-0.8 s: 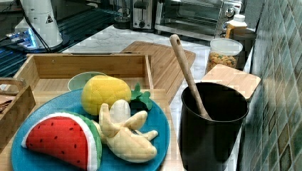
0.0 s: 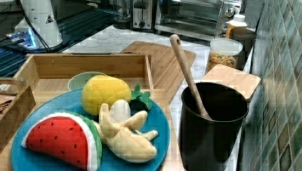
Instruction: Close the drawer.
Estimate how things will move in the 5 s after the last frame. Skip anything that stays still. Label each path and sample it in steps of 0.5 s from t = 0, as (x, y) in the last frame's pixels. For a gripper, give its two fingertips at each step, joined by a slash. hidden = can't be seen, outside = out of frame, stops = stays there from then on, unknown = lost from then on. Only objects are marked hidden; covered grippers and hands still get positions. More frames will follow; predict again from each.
wooden drawer: (85, 76) (85, 76) (85, 76) (85, 76) (85, 76) (85, 76) (85, 76) (85, 76) (85, 76) (84, 79) (82, 82)
light green bowl: (88, 84) (88, 84) (88, 84) (88, 84) (88, 84) (88, 84) (88, 84) (88, 84) (88, 84) (86, 87) (84, 91)
black robot gripper: outside outside (129, 32)/(129, 29) (124, 36)/(124, 33) (116, 42)/(116, 39) (110, 48)/(110, 45) (106, 53)/(106, 51) (104, 58)/(104, 55) (107, 58)/(108, 56) (107, 61)/(108, 58) (102, 67)/(103, 64)

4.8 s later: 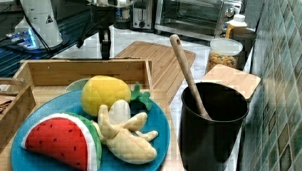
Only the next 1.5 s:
black robot gripper: (106, 63)/(106, 60) (96, 73)/(97, 70) (87, 82)/(88, 79) (78, 92)/(80, 88)

